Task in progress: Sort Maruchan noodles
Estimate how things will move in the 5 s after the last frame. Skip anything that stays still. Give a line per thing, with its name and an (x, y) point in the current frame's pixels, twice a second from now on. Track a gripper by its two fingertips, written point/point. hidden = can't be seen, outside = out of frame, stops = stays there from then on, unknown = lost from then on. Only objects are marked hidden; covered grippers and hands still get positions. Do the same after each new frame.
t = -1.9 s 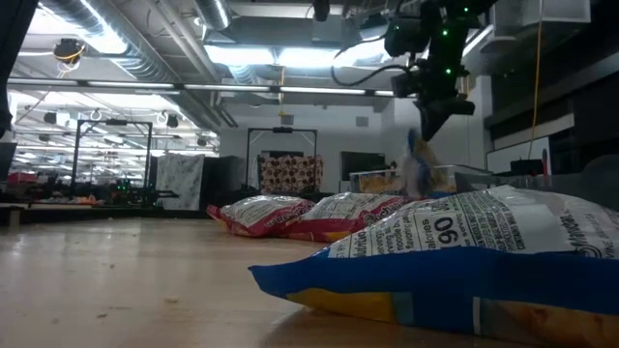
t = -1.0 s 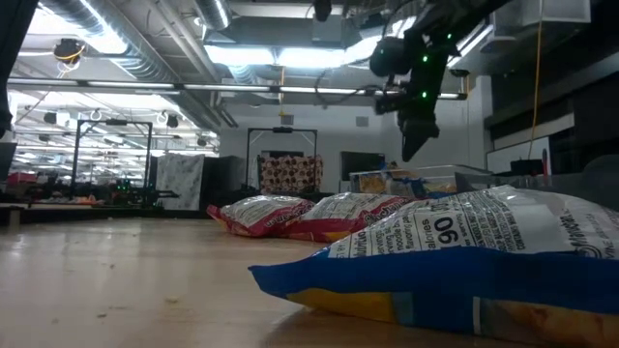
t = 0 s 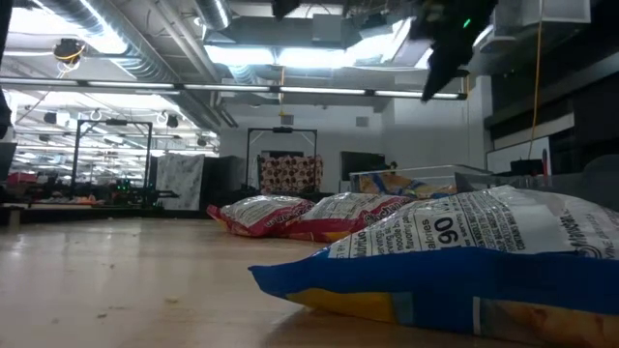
blue noodle packet: (466, 265) (466, 265) (466, 265) (466, 265) (466, 265) (442, 261) (382, 251) (333, 243) (329, 243) (332, 242) (340, 234)
robot's left gripper: outside outside (335, 28)/outside (357, 120)/(303, 89) (399, 183)/(378, 197) (437, 148)/(434, 140) (441, 234)/(429, 239) (301, 182)/(291, 192) (283, 114)/(226, 115) (326, 227)/(296, 262) (318, 253)/(296, 288)
robot's right gripper: (426, 101)/(426, 101) (449, 26)/(444, 36) (459, 26)/(449, 48) (456, 26)/(447, 48) (458, 28)/(449, 49) (458, 28)/(449, 49) (457, 30)/(449, 51) (458, 30)/(449, 51) (458, 27)/(449, 50) (464, 62)/(454, 82) (463, 64)/(454, 83)

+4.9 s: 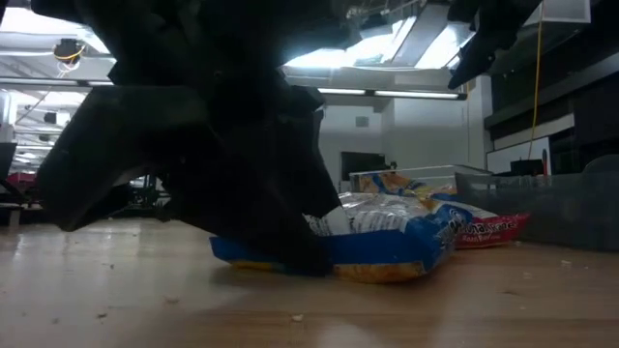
blue noodle packet: (340, 239) (339, 217) (355, 141) (380, 76) (402, 84) (423, 103) (441, 135) (444, 150) (447, 165) (443, 173) (441, 174)
robot's left gripper: (322, 250)/(298, 289) (334, 214)/(329, 228) (353, 143)/(352, 143) (372, 22)/(373, 21) (403, 32)/(403, 32) (420, 89)/(421, 88) (435, 112)/(435, 111) (431, 113)/(432, 110) (435, 94)/(435, 88) (417, 87)/(417, 86) outside
robot's right gripper: (463, 64)/(454, 83) (463, 64)/(455, 84) (464, 44)/(453, 71) outside/(466, 31) outside/(480, 8) outside/(484, 5) outside/(483, 8) (491, 27)/(488, 45) (467, 64)/(464, 71) (467, 58)/(456, 74) (486, 91)/(468, 102)

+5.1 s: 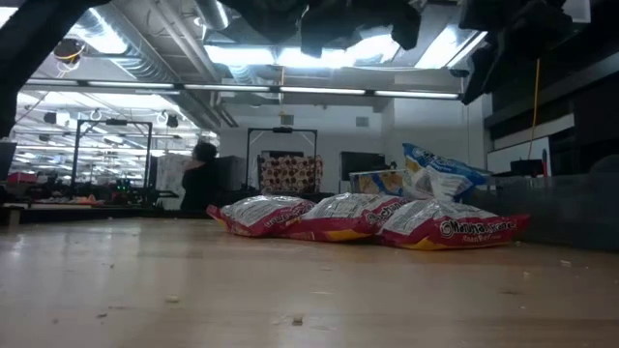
blue noodle packet: (441, 174) (441, 174) (441, 174) (441, 174) (442, 176) (442, 176) (435, 166) (424, 150) (414, 104) (414, 117) (427, 142)
robot's left gripper: outside outside (435, 86)/(436, 91) (424, 123)/(419, 129) (421, 147)/(416, 156) (424, 163)/(418, 173) (429, 163)/(428, 164) (418, 133)/(418, 133) (404, 68)/(404, 68) (411, 86)/(411, 86) (424, 109)/(424, 109)
robot's right gripper: (486, 89)/(468, 101) (486, 87)/(469, 98) (487, 88)/(470, 99) (485, 87)/(469, 98) (482, 84)/(466, 96) (480, 83)/(464, 95) (477, 82)/(462, 93) (476, 81)/(464, 94) (475, 77)/(477, 82) (486, 62)/(492, 67) (484, 63)/(491, 68)

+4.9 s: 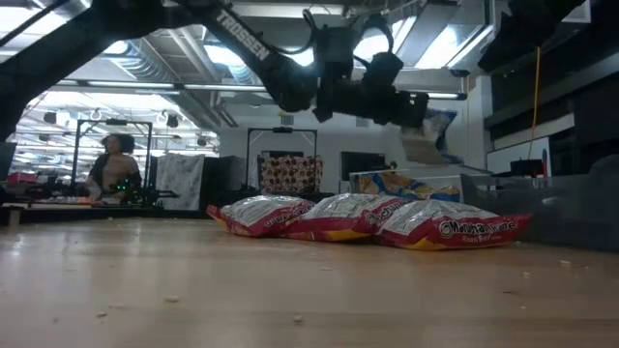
blue noodle packet: (427, 137) (427, 159) (425, 166) (418, 170) (416, 177) stops
red noodle packet: (265, 216) (265, 216) (265, 216) (265, 216) (265, 216) (265, 216) (265, 216) (265, 216) (265, 216) (273, 214) (281, 210)
robot's left gripper: (424, 109)/(424, 109) (422, 128)/(422, 128) (425, 131)/(430, 130) (386, 108)/(391, 106) (360, 23)/(364, 17) (346, 55)/(350, 51) (284, 163)/(286, 158) (240, 182)/(237, 183) (220, 201)/(217, 205) (251, 220)/(252, 221) (252, 220)/(253, 220)
robot's right gripper: (484, 63)/(491, 68) (480, 58)/(487, 65) (481, 57)/(486, 67) (438, 100)/(459, 96) (415, 169)/(433, 158) (419, 131)/(437, 128) (474, 49)/(490, 64) (491, 54)/(505, 70) (492, 55)/(506, 71) stops

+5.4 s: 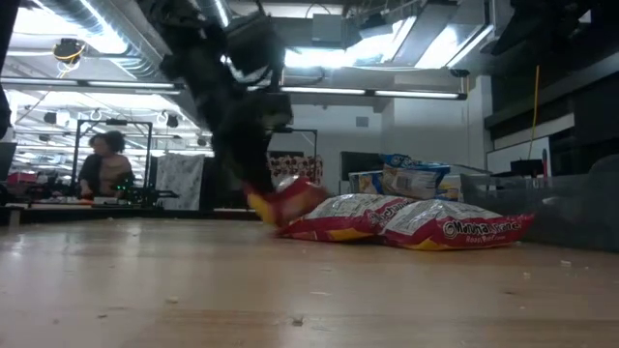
red noodle packet: (287, 201) (361, 108) (438, 79) (513, 83) (522, 168) (520, 206) stops
robot's left gripper: (271, 201)/(271, 201) (349, 90)/(349, 89) (419, 27)/(419, 26) (515, 63)/(515, 62) (514, 139)/(521, 136) (503, 148)/(518, 139) (387, 134)/(387, 130) (358, 180)/(356, 192) (368, 202)/(356, 210) (405, 151)/(411, 160) (406, 175)/(407, 178)
robot's right gripper: (497, 52)/(507, 73) (497, 51)/(507, 73) (496, 51)/(506, 73) (496, 52)/(507, 73) (496, 52)/(507, 73) (501, 54)/(511, 76) (507, 60)/(517, 80) stops

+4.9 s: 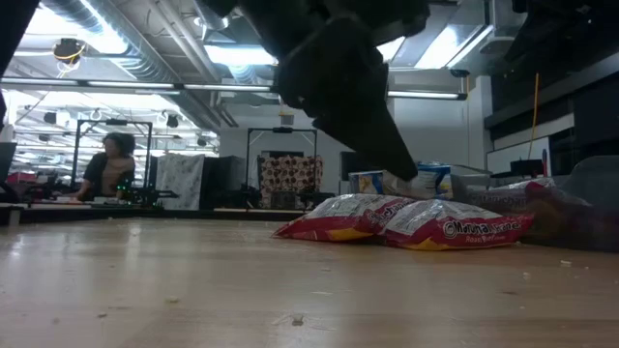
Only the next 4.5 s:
red noodle packet: (352, 217) (352, 217) (345, 218) (335, 218) (335, 200) (427, 116) (453, 98) (514, 129) (501, 153) (493, 168)
robot's left gripper: (407, 171)/(409, 176) (383, 179)/(385, 200) (365, 212)/(371, 244) (334, 231)/(343, 246) (339, 221)/(340, 222) (417, 71)/(417, 71) (450, 51)/(450, 51) (509, 78)/(509, 78) (504, 130)/(509, 130) (507, 93)/(523, 89)
robot's right gripper: (510, 58)/(515, 79) (511, 58)/(515, 79) (511, 58)/(514, 78) (509, 57)/(514, 78) (509, 57)/(515, 78) (503, 51)/(509, 74) (496, 47)/(503, 70) (496, 50)/(504, 70) (496, 50)/(504, 71) (500, 54)/(509, 74)

